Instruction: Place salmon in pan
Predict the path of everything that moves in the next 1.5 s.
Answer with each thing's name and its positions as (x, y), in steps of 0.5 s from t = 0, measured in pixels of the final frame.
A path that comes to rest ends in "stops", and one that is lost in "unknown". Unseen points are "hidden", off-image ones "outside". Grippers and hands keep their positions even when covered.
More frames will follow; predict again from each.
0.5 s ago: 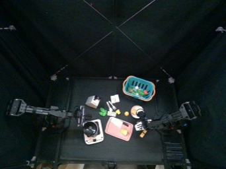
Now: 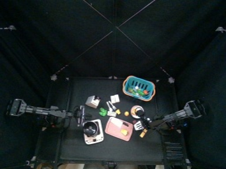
white slotted spatula: (141, 125) (146, 113) (145, 111) (143, 111)
robot's right gripper: (136, 125) (141, 112) (140, 110) (139, 110)

